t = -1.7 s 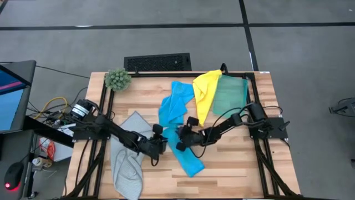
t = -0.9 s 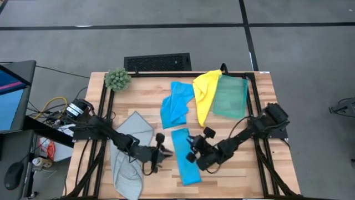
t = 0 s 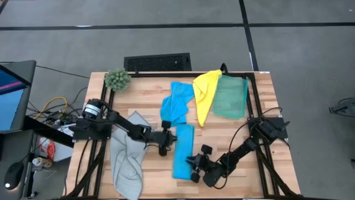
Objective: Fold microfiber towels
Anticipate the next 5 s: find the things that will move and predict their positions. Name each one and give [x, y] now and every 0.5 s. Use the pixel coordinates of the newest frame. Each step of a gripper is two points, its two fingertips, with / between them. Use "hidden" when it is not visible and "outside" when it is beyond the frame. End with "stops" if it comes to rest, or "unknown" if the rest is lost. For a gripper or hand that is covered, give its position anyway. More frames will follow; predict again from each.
blue microfiber towel: [184, 152] [184, 151] [184, 150] [184, 149] [184, 149] [184, 149] [184, 149] [184, 148] [184, 142] [185, 137] [185, 136]
robot's left gripper: [177, 137]/[176, 139] [178, 141]/[177, 143] [174, 162]/[174, 162] [175, 162]/[175, 162] [169, 173]/[166, 179] [177, 171]/[172, 178] [175, 168]/[172, 172] [174, 171]/[174, 171] [177, 156]/[176, 156] [181, 136]/[181, 137] [181, 126]/[181, 127]
robot's right gripper: [186, 160]/[187, 157] [186, 165]/[187, 161] [185, 171]/[186, 167] [184, 172]/[185, 168] [188, 182]/[186, 173] [186, 179]/[185, 170] [186, 178]/[186, 170] [186, 174]/[186, 173] [188, 157]/[188, 156] [191, 139]/[191, 138] [192, 129]/[193, 128]

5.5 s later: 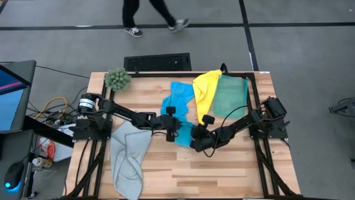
robot's left gripper: [182, 123]/[182, 124] [182, 120]/[183, 125] [182, 132]/[182, 137] [183, 137]/[182, 140] [182, 138]/[182, 140] [182, 138]/[182, 140] [183, 140]/[183, 143] [181, 128]/[181, 131] [184, 129]/[184, 131] [182, 126]/[182, 129] [182, 133]/[182, 136]
robot's right gripper: [192, 127]/[193, 126] [193, 127]/[195, 124] [193, 124]/[197, 119] [189, 140]/[191, 136] [190, 138]/[191, 135] [181, 123]/[182, 120] [182, 122]/[183, 120] [183, 128]/[184, 126] [182, 142]/[183, 139] [185, 143]/[186, 141] [188, 129]/[191, 121]

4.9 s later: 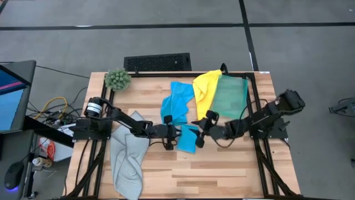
blue microfiber towel: [187, 139] [187, 139] [186, 139] [192, 138] [202, 127] [214, 111] [225, 94] [228, 90] stops
robot's left gripper: [182, 132]/[182, 134] [181, 133]/[182, 136] [180, 133]/[180, 136] [178, 134]/[178, 136] [176, 134]/[177, 136] stops
robot's right gripper: [189, 129]/[192, 122] [187, 130]/[190, 121] [188, 133]/[190, 129] [191, 135]/[192, 135] [199, 118]/[200, 117] [210, 102]/[211, 102] [227, 87]/[227, 86] [234, 78]/[235, 78] [234, 81]/[234, 81] [233, 82]/[237, 83] [236, 82]/[244, 84]

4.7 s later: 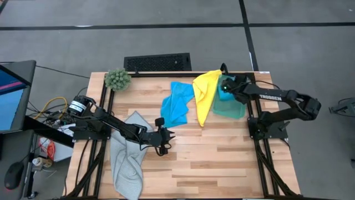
blue microfiber towel: [176, 104] [176, 104] [176, 104] [176, 104] [176, 104] [176, 104] [177, 105] [178, 114] [180, 114] [183, 110] [185, 106]
yellow microfiber towel: [205, 93] [205, 93] [205, 93] [205, 93] [205, 93] [205, 93] [205, 93] [206, 92] [205, 98] [203, 105] [202, 111]
robot's left gripper: [175, 133]/[175, 136] [172, 135]/[172, 137] [164, 126]/[164, 128] [165, 122]/[166, 126] [167, 125]/[168, 129] [167, 127]/[167, 127] [168, 128]/[168, 128] [159, 132]/[159, 132] [151, 140]/[151, 140] [153, 129]/[153, 129] [145, 96]/[145, 96]
robot's right gripper: [234, 83]/[241, 84] [225, 83]/[233, 82] [194, 108]/[198, 102] [185, 105]/[190, 100] [182, 111]/[187, 107] [183, 111]/[188, 108] [183, 106]/[183, 105] [200, 111]/[200, 111] [211, 145]/[211, 145] [213, 140]/[213, 140] [222, 97]/[222, 97]

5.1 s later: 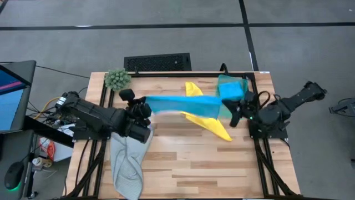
blue microfiber towel: [185, 105] [184, 122] [183, 138] [182, 152] stops
robot's left gripper: [145, 97]/[145, 97] [144, 145]/[144, 145] [146, 159]/[146, 159] [150, 142]/[150, 142] [152, 139]/[152, 139] [153, 137]/[153, 137] [157, 135]/[157, 135] [157, 135]/[157, 135] [154, 134]/[155, 137] [157, 138]/[159, 145] [160, 146]/[160, 150]
robot's right gripper: [222, 102]/[222, 102] [217, 159]/[217, 159] [211, 175]/[211, 175] [212, 160]/[213, 160] [214, 158]/[214, 158] [217, 155]/[219, 154] [214, 154]/[217, 152] [209, 150]/[212, 148] [211, 152]/[214, 150] [212, 152]/[215, 149] [204, 164]/[206, 160]

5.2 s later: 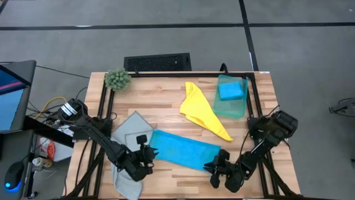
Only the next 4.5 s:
blue microfiber towel: [184, 151] [184, 151] [184, 150] [184, 149] [186, 146] [188, 144] [187, 144] [183, 145] stops
robot's left gripper: [158, 149]/[159, 152] [152, 149]/[152, 149] [152, 143]/[152, 143] [151, 139]/[151, 139] [150, 139]/[150, 139] [150, 139]/[150, 139] [166, 144]/[166, 145] [172, 149]/[172, 149] [166, 157]/[166, 157] [176, 159]/[176, 159]
robot's right gripper: [203, 168]/[205, 165] [205, 169]/[206, 167] [200, 161]/[200, 159] [173, 134]/[174, 131] [162, 132]/[162, 129] [175, 117]/[177, 115] [192, 131]/[193, 128] [211, 158]/[213, 156] [189, 162]/[191, 160] [193, 178]/[193, 175]

